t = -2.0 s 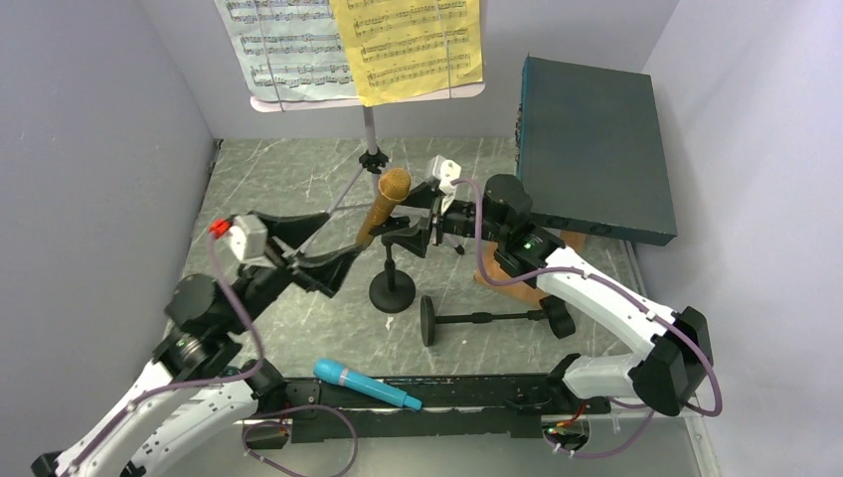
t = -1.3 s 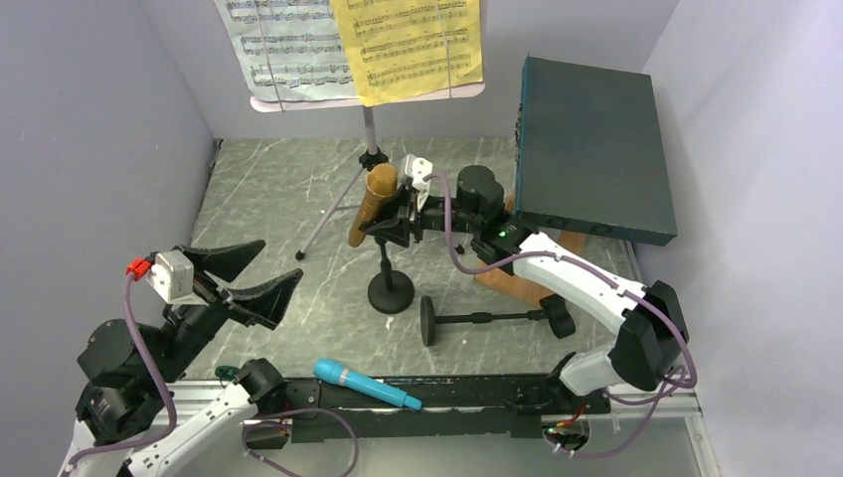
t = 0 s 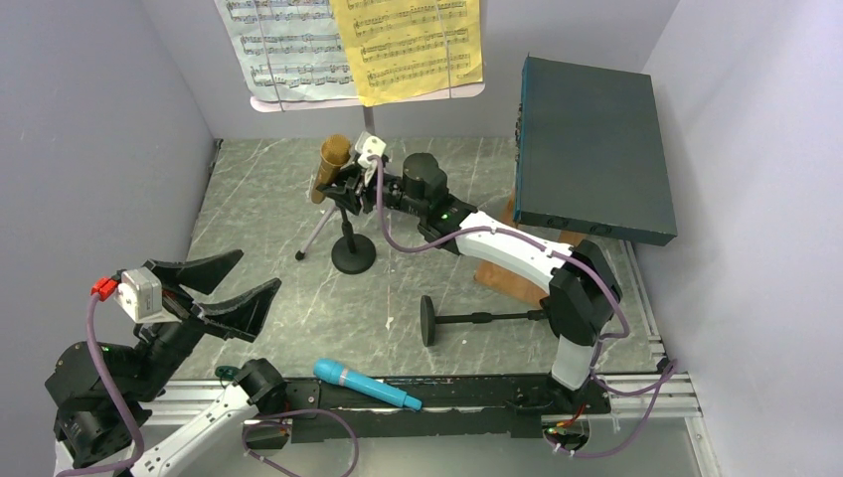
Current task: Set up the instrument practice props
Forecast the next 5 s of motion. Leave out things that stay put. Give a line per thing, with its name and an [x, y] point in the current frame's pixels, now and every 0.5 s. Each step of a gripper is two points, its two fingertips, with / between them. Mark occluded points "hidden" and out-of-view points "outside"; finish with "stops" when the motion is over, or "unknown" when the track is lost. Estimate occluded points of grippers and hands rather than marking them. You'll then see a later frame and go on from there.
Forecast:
gold microphone: [329, 167] [330, 169] [330, 173] [330, 179] [329, 186] [336, 195] [348, 199] [352, 198] [353, 193] [355, 183] [358, 173]
black mic stand with small clip: [350, 232] [350, 232] [351, 233] [352, 237] [353, 241] [356, 245] [364, 253] [362, 255] [361, 252] [367, 242] [375, 231]
robot's left gripper: [242, 250]/[278, 276] [245, 250]/[281, 276] [247, 250]/[283, 276] [278, 248]/[316, 258] [300, 242]/[342, 244] [297, 231]/[337, 231] [324, 265]/[352, 265] [351, 256]/[370, 260] [359, 251]/[367, 253] [346, 240]/[377, 246] [324, 258]/[353, 256]
robot's right gripper: [324, 192]/[331, 178] [324, 194]/[332, 180] [325, 198]/[332, 184] [327, 204]/[332, 190] [333, 216]/[336, 204] [339, 226]/[342, 214] [349, 226]/[354, 216] [349, 225]/[354, 216] [352, 217]/[357, 208] [355, 209]/[361, 200] [347, 205]/[367, 177]

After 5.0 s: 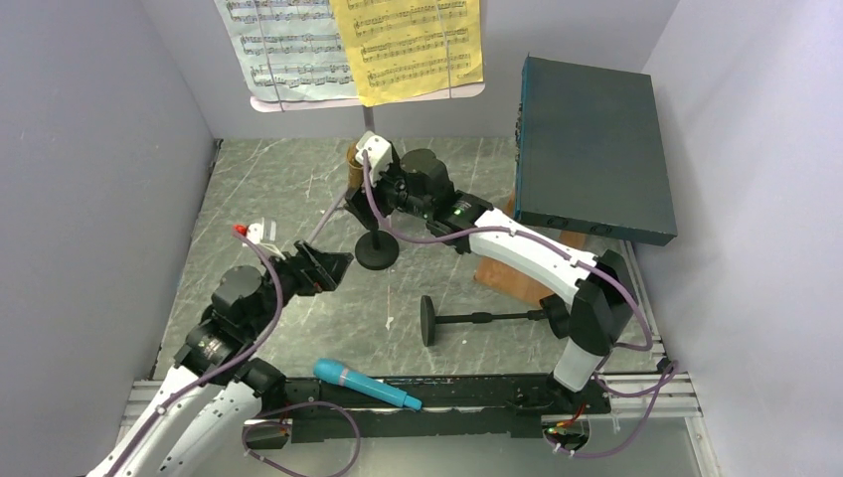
black mic stand with large clamp: [493, 318] [493, 318] [493, 318] [485, 316] [459, 316] [439, 316] [424, 305] [402, 286] [402, 283] [407, 272] [417, 259]
robot's left gripper: [321, 257]/[350, 254] [367, 276]/[391, 268] [400, 308]/[435, 303] [419, 311]/[435, 307] [387, 303]/[393, 302] [370, 299]/[376, 299] [385, 268]/[388, 268] [391, 266]/[391, 265] [391, 270]/[392, 269] [367, 269]/[383, 259] [317, 280]/[342, 264]
robot's right gripper: [345, 206]/[368, 174] [409, 227]/[441, 191] [440, 239]/[475, 206] [461, 232]/[500, 204] [464, 227]/[505, 201] [468, 226]/[508, 198] [500, 203]/[546, 191] [439, 257]/[467, 213] [396, 314]/[393, 265] [395, 263]/[396, 261] [427, 242]/[430, 242]

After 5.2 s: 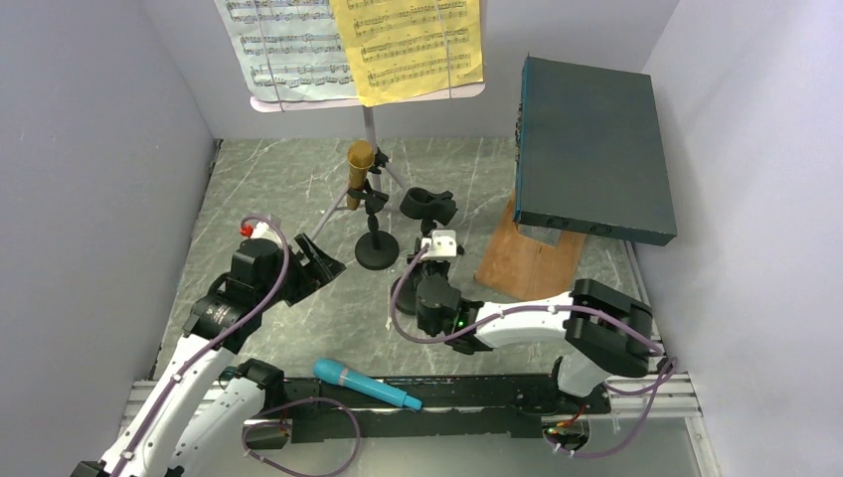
blue microphone: [365, 383] [365, 383] [365, 383] [365, 383] [365, 383] [362, 362] [358, 335] [364, 264] [399, 173] [402, 172] [413, 183]
robot's left gripper: [317, 282]/[342, 266] [307, 280]/[334, 265] [294, 273]/[325, 259] [281, 267]/[313, 253] [272, 271]/[303, 256] [271, 270]/[302, 254] [267, 271]/[299, 255] [190, 264]/[224, 243] [220, 268]/[254, 249] [231, 266]/[265, 248] [248, 261]/[283, 247]
robot's right gripper: [420, 237]/[423, 237] [388, 254]/[429, 242] [396, 358]/[412, 321] [351, 385]/[361, 355] [346, 390]/[354, 369] [348, 383]/[356, 361] [349, 368]/[353, 356] [344, 244]/[353, 231] [387, 167]/[400, 154] [390, 168]/[404, 157] [393, 194]/[417, 174]

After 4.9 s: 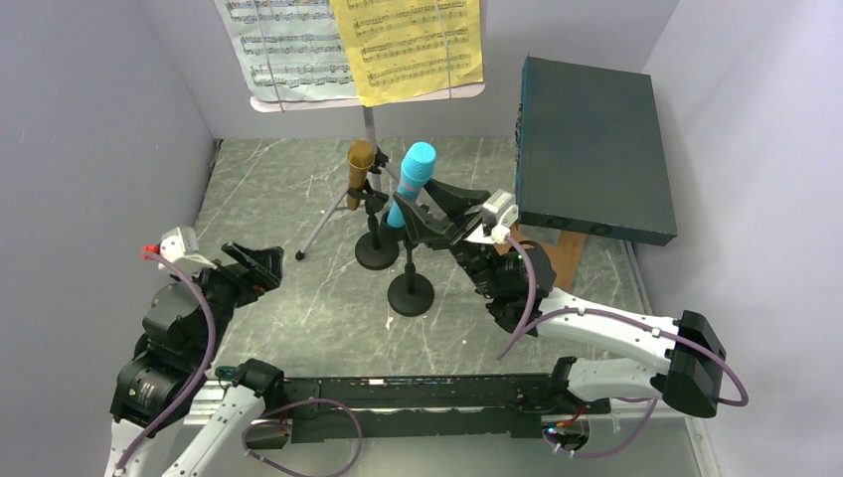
black mic stand with large clamp: [410, 262] [410, 262] [410, 262] [410, 262] [409, 264] [409, 265] [405, 267] [379, 276] [373, 278] stops
blue microphone: [411, 183] [425, 181] [430, 180] [433, 180] [432, 183] [431, 187] [427, 192] [402, 208] [388, 217] [381, 216] [380, 219]
robot's left gripper: [245, 262]/[279, 247] [323, 234]/[351, 235] [358, 204]/[378, 221] [387, 174]/[401, 195] [432, 162]/[450, 191] [447, 180]/[455, 195] [443, 197]/[446, 212] [416, 209]/[418, 227] [407, 222]/[406, 241] [400, 218]/[399, 237] [398, 221]/[397, 239]
robot's right gripper: [395, 191]/[416, 174] [383, 195]/[423, 165] [396, 202]/[435, 174] [402, 214]/[438, 183] [416, 231]/[449, 197] [418, 240]/[440, 213] [411, 236]/[417, 228] [395, 248]/[396, 247] [392, 264]/[404, 216] [375, 272]/[375, 227] [372, 246]/[372, 236]

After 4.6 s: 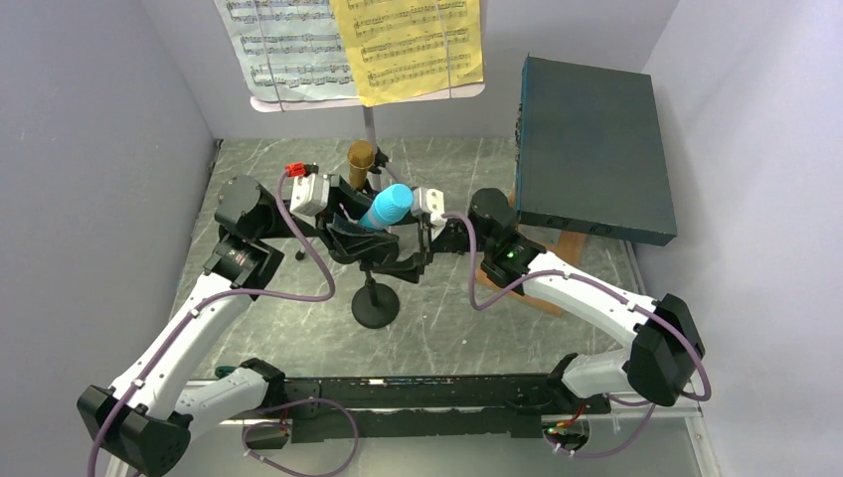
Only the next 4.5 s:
blue microphone: [379, 215] [381, 220] [373, 220] [361, 200] [360, 208] [357, 211] [352, 220] [365, 233] stops
robot's left gripper: [398, 217]/[398, 236] [397, 225]/[396, 243] [390, 224]/[392, 242] [383, 205]/[394, 246] [350, 222]/[371, 259] [347, 230]/[358, 244] [344, 235]/[364, 259] [300, 217]/[334, 247] [232, 169]/[282, 202] [189, 146]/[249, 179]
robot's right gripper: [373, 268]/[373, 225] [372, 247]/[373, 234] [374, 259]/[376, 227] [377, 259]/[383, 213] [361, 258]/[364, 215] [359, 251]/[361, 229] [360, 260]/[364, 230] [397, 226]/[426, 194] [530, 169]/[582, 159] [650, 160]/[699, 165]

